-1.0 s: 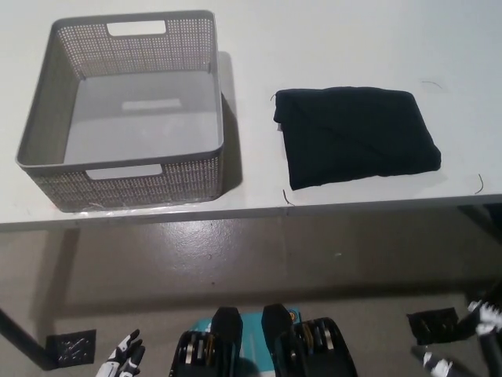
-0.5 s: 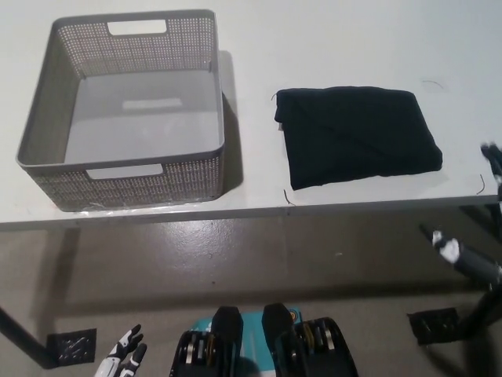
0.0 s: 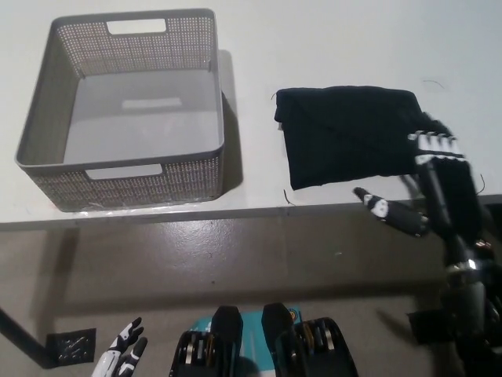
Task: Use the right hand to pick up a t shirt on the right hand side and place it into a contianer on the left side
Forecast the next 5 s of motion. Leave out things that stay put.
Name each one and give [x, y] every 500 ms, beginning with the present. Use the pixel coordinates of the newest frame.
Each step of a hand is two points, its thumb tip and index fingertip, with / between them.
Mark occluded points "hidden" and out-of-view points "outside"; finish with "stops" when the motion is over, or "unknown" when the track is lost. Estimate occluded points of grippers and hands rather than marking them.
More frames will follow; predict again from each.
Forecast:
folded black t-shirt: [355, 135] [355, 135] [355, 135] [355, 135] [355, 135] [355, 135] [355, 137] [354, 136] [334, 91] [274, 28] [196, 31]
left robot hand: [146, 338]/[140, 318] [146, 337]/[140, 317] [147, 336]/[141, 316] [148, 334]/[142, 313] [148, 334]/[142, 313] [151, 333]/[145, 310] [151, 332]/[145, 309] [152, 333]/[146, 310] [152, 334]/[147, 311] [156, 333]/[151, 310] [169, 333]/[163, 309]
right robot hand: [355, 190]/[400, 114] [341, 184]/[376, 108] [338, 188]/[370, 114] [345, 187]/[377, 116] [346, 178]/[376, 105] [345, 174]/[375, 104] [361, 160]/[383, 111] [377, 129]/[385, 104] [363, 76]/[370, 55] [342, 15]/[351, 0] outside

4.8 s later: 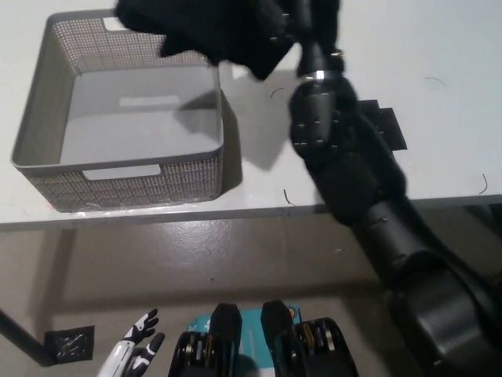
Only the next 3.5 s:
folded black t-shirt: [224, 20] [153, 48] [118, 87] [127, 120] stops
left robot hand: [162, 333]/[156, 309] [179, 332]/[173, 307] [189, 332]/[184, 307] [189, 332]/[184, 308] [187, 336]/[181, 312] [181, 347]/[174, 324] [169, 356]/[162, 334] [156, 352]/[149, 332]
right robot hand: outside outside [124, 18]/[139, 0] [114, 29]/[148, 0] [200, 64]/[233, 4] [339, 191]/[371, 115] [450, 304]/[473, 275] [476, 339]/[500, 339]

